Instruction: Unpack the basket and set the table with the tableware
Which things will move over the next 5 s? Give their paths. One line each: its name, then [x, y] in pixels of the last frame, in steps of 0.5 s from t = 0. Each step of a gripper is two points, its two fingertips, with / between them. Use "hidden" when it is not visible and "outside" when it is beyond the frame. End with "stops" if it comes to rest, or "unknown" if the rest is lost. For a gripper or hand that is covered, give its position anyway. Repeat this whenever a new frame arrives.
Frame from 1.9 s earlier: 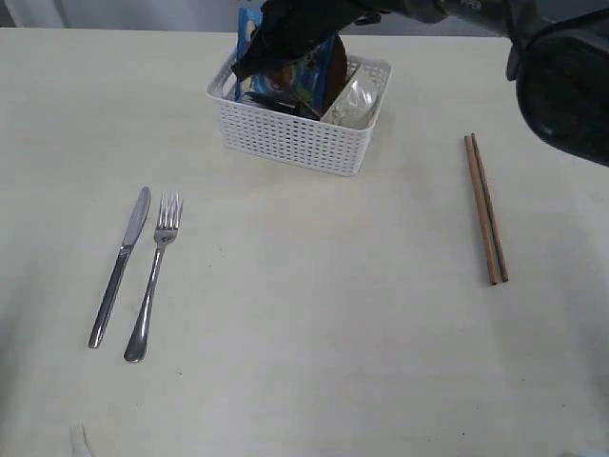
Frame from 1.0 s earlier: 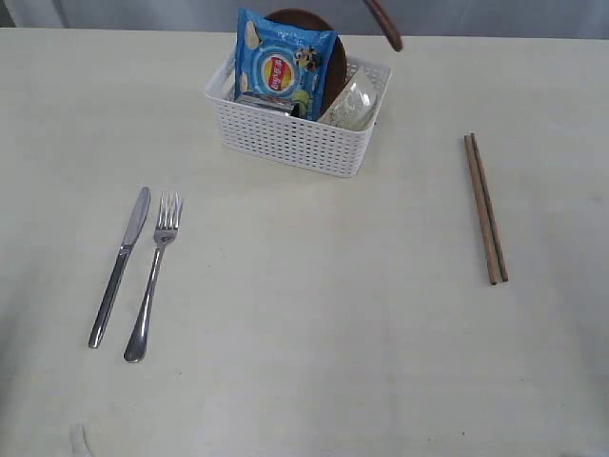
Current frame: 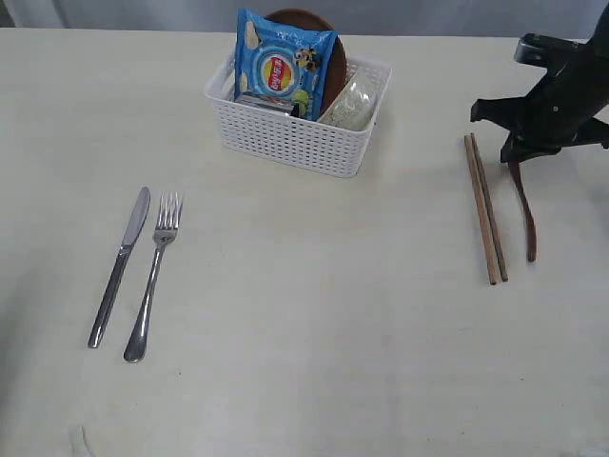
blue bag of chips: [283, 70] [283, 70] [283, 70] [283, 70] [283, 70] [283, 70] [275, 70] [285, 23] [370, 44] [455, 66] [456, 77]
brown wooden plate: [297, 63] [297, 63] [297, 63] [297, 63] [297, 63] [297, 63] [288, 64] [301, 25] [382, 51] [463, 78] [460, 92]
steel cup: [266, 115] [266, 115] [266, 115] [266, 115] [266, 115] [266, 115] [263, 116] [261, 115] [268, 104] [275, 93] [275, 94]
robot's right gripper: [505, 158]/[509, 159] [487, 155]/[516, 161] [409, 32]/[437, 42] [331, 38]/[362, 38] [329, 66]/[359, 62] [325, 37]/[354, 30] [317, 53]/[327, 51] outside [486, 4]/[492, 8] [498, 87]/[503, 92] [496, 96]/[514, 114]

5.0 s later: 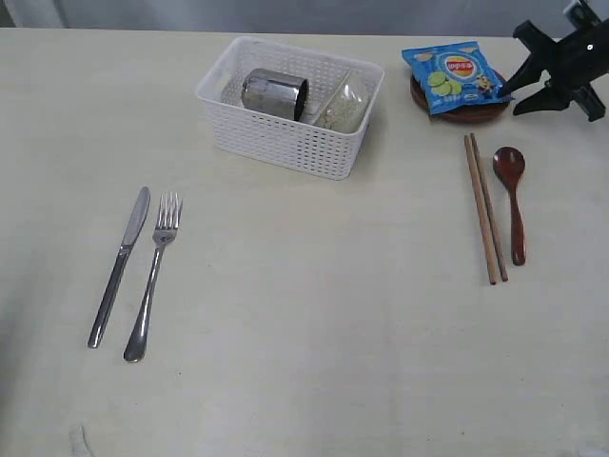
white ceramic bowl: [341, 109] [341, 109] [341, 109] [329, 109] [304, 147] [274, 210] [255, 263] [254, 276] [258, 281] stops
steel cup: [275, 94] [275, 94] [275, 94] [269, 94] [263, 95] [259, 98] stops
robot's right gripper: [496, 96]/[514, 114] outside/[543, 15] [345, 35]/[378, 39] [338, 78]/[370, 73] outside [299, 128]/[303, 128] [291, 234]/[294, 233] [294, 241]/[298, 240] [285, 242]/[315, 235] [281, 55]/[314, 60] [247, 65]/[275, 77]

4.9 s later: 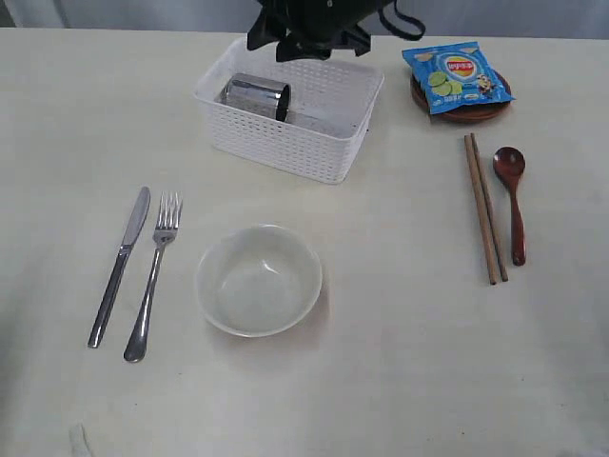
white plastic basket: [288, 110] [287, 109] [285, 107] [293, 105] [313, 103] [325, 101] stops
steel cup: [257, 99] [256, 97] [255, 96] [279, 92] [340, 82] [304, 74] [192, 100] [187, 133] [184, 140] [178, 138] [177, 136]
robot's right gripper: [247, 46]/[276, 59] [252, 89]/[278, 101] [256, 85]/[283, 96] [270, 75]/[273, 76] [344, 74]/[347, 73] [292, 48]/[296, 47] [141, 109]/[146, 106] [166, 142]/[170, 140] [163, 151]/[167, 148] [157, 149]/[160, 146] [160, 142]/[163, 139]

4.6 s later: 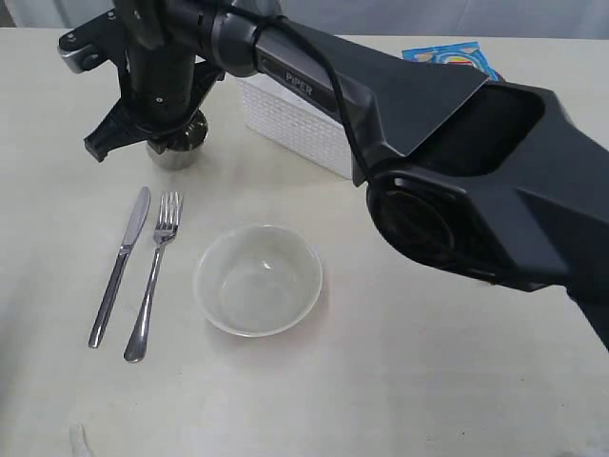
robot's right gripper: [155, 147]/[159, 144] [158, 137]/[162, 134] [159, 145]/[162, 141] [160, 148]/[162, 144] [161, 153]/[164, 150] [162, 155]/[165, 152] [165, 160]/[183, 143] [148, 142]/[165, 124] [142, 130]/[160, 112] outside outside

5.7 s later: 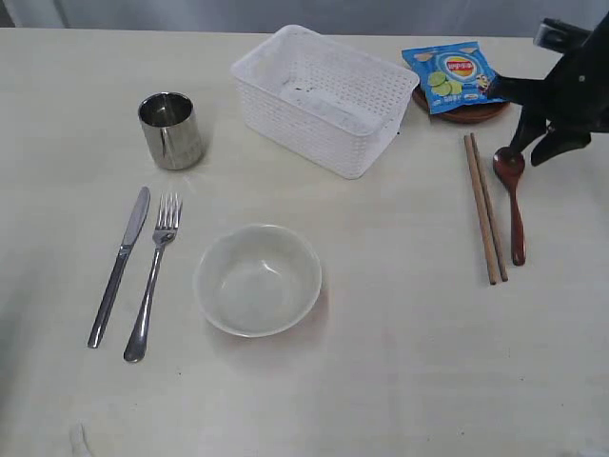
dark wooden spoon: [512, 205] [431, 197] [349, 189] [291, 201] [305, 274] [296, 303] [295, 302] [301, 286] [304, 271] stops
white ceramic bowl: [258, 281] [258, 281] [258, 281] [258, 281] [258, 281] [259, 281] [261, 276] [265, 263] [268, 252] stops
robot's right gripper: [508, 156]/[532, 164] [501, 204]/[522, 207] [506, 105]/[513, 106] [277, 212]/[283, 207] [300, 264]/[306, 259] [258, 265]/[284, 246] [207, 373]/[210, 370] [254, 353]/[257, 349] [254, 308]/[256, 305] [408, 120]/[411, 119] [453, 166]/[480, 169]

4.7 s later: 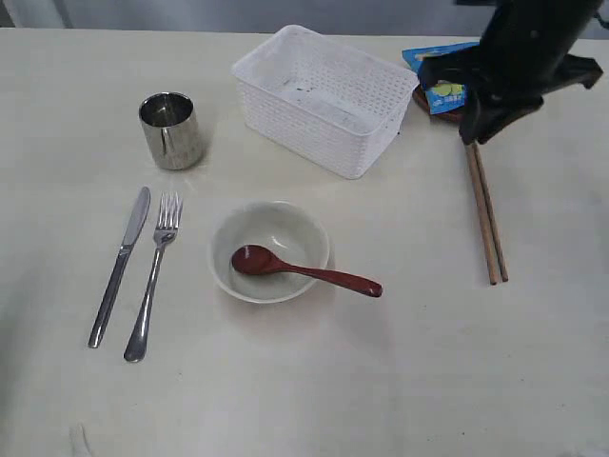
white plastic basket: [325, 101] [325, 101] [325, 101] [325, 101] [325, 101] [325, 101] [317, 99] [275, 92] [258, 89] stops
wooden chopstick: [481, 209] [481, 209] [481, 209] [481, 209] [475, 211] [468, 210] [434, 203] [398, 165] [334, 177] [287, 223] [284, 235]
robot's right gripper: [462, 141]/[477, 141] [454, 180]/[481, 182] [454, 194]/[480, 195] [462, 191]/[489, 193] [453, 192]/[479, 196] [463, 199]/[468, 200] [422, 160]/[427, 160] [348, 136]/[352, 133] [286, 161]/[288, 157] [256, 241]/[257, 237] [260, 234]/[261, 230]

